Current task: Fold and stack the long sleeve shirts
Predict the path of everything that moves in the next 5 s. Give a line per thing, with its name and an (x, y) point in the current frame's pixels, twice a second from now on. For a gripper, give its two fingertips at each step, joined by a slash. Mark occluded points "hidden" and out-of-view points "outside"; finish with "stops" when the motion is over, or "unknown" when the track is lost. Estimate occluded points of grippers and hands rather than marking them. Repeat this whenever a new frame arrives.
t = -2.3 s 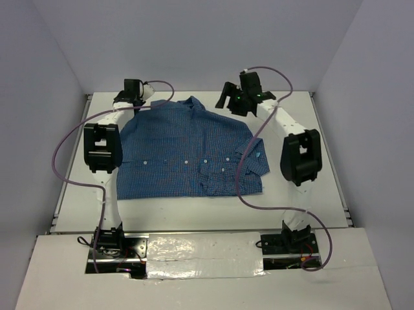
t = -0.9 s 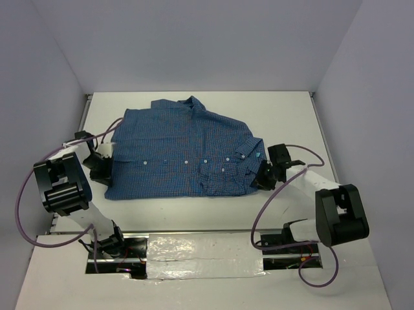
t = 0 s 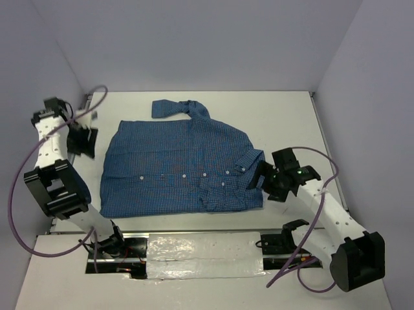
robot's left gripper: (82, 154)/(95, 157) (146, 94)/(159, 97) (150, 110)/(164, 110) (170, 107)/(170, 107) (207, 65)/(207, 65) (223, 87)/(223, 87) (199, 113)/(199, 113) (169, 182)/(169, 182) (169, 181)/(169, 181) (170, 180)/(170, 180) (170, 178)/(170, 178)
robot's right gripper: (249, 188)/(267, 198) (251, 155)/(271, 162) (247, 157)/(266, 164) (245, 153)/(264, 160) (246, 144)/(265, 148) (246, 139)/(262, 139) (255, 134)/(255, 134) (236, 123)/(243, 125) (210, 126)/(222, 128) (201, 144)/(215, 145) (206, 149)/(206, 149)

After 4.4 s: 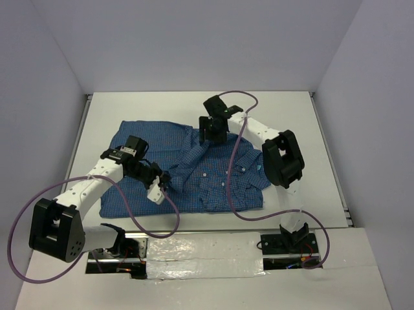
robot's left gripper: (170, 180)/(170, 180) (170, 178)/(170, 178) (171, 169)/(171, 169) (169, 175)/(169, 175) (169, 170)/(169, 170) (168, 172)/(168, 172) (169, 168)/(169, 168) (168, 163)/(160, 181) (160, 185)/(148, 201) (153, 195)/(144, 205) (155, 191)/(146, 201)
robot's right gripper: (201, 144)/(215, 145) (206, 149)/(206, 149) (210, 161)/(217, 162) (205, 128)/(214, 128) (197, 152)/(205, 141) (192, 170)/(189, 154) (191, 170)/(190, 165) (197, 172)/(197, 172) (195, 171)/(195, 171) stops

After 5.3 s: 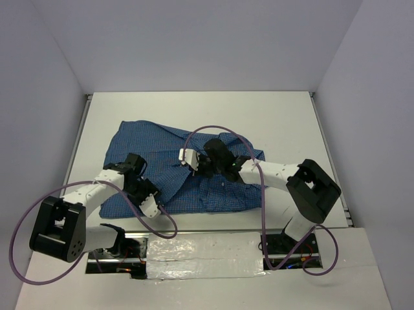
blue checked long sleeve shirt: (181, 171) (181, 171) (181, 171) (182, 168) (182, 164) (183, 161) (184, 163) (184, 165) stops
robot's left gripper: (154, 192)/(145, 201) (150, 197)/(150, 197) (163, 164)/(163, 164) (180, 103)/(180, 103) (179, 72)/(179, 72) (181, 56)/(181, 56) (195, 84)/(195, 84) (199, 98)/(199, 98) (199, 109)/(199, 109) stops
robot's right gripper: (194, 170)/(194, 170) (194, 170)/(194, 170) (197, 165)/(197, 165) (206, 122)/(206, 122) (203, 96)/(203, 96) (206, 78)/(206, 78) (212, 103)/(228, 99) (210, 109)/(222, 112) (205, 122)/(212, 135) (203, 128)/(208, 140) (201, 128)/(202, 133)

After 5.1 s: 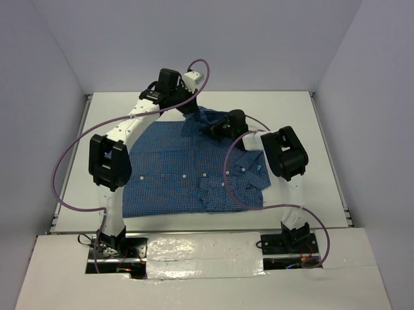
robot's left gripper: (199, 110)/(199, 110) (189, 127)/(189, 135) (184, 149)/(178, 159) (181, 143)/(180, 154) (175, 145)/(181, 148) (176, 149)/(183, 149) (177, 150)/(184, 151) (179, 152)/(185, 153) (177, 133)/(182, 148) (167, 138)/(175, 157) (169, 158)/(183, 171)
robot's right gripper: (201, 130)/(201, 131) (203, 133)/(203, 133) (204, 135)/(204, 135) (205, 142)/(212, 147) (196, 150)/(203, 156) (196, 153)/(203, 158) (194, 153)/(201, 158) (196, 156)/(196, 156) (194, 146)/(194, 146) (192, 141)/(192, 141) (193, 145)/(193, 145)

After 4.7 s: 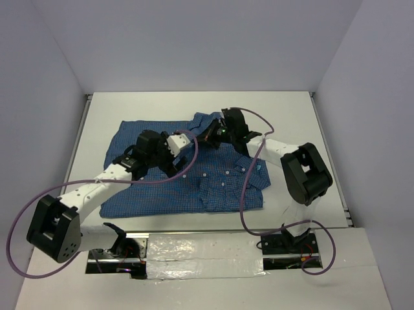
robot's left gripper: (170, 150)/(182, 167) (173, 157)/(188, 168) (180, 152)/(187, 157) (180, 151)/(180, 151) (181, 174)/(181, 174) (181, 176)/(181, 176) (190, 164)/(190, 164) (185, 170)/(185, 170) (190, 168)/(190, 168) (162, 117)/(171, 134) (106, 110)/(121, 110)
robot's right gripper: (192, 141)/(192, 141) (193, 145)/(193, 145) (194, 146)/(194, 146) (195, 153)/(195, 153) (197, 171)/(197, 171) (199, 178)/(199, 178) (208, 168)/(208, 168) (204, 173)/(204, 173) (208, 174)/(208, 174) (219, 176)/(219, 176) (217, 172)/(217, 172)

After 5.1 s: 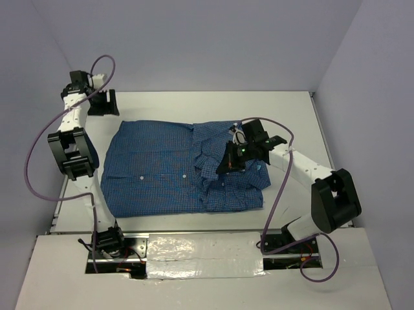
blue checked long sleeve shirt: (183, 169) (183, 169) (183, 169) (183, 169) (184, 176) (184, 179) stops
robot's left gripper: (105, 114)/(120, 113) (113, 121)/(127, 121) (118, 124)/(128, 124) (128, 127)/(128, 127) (114, 139)/(114, 139) (114, 168)/(114, 168) (115, 173)/(114, 179) (133, 126)/(132, 142) (210, 182)/(209, 191) (227, 180)/(230, 187) (230, 193)/(236, 201)
robot's right gripper: (217, 172)/(217, 172) (217, 172)/(217, 172) (218, 168)/(218, 168) (231, 158)/(231, 158) (254, 171)/(254, 171) (257, 184)/(257, 184) (256, 191)/(256, 191) (252, 193)/(252, 193) (247, 175)/(247, 175) (249, 167)/(249, 167) (250, 168)/(250, 168)

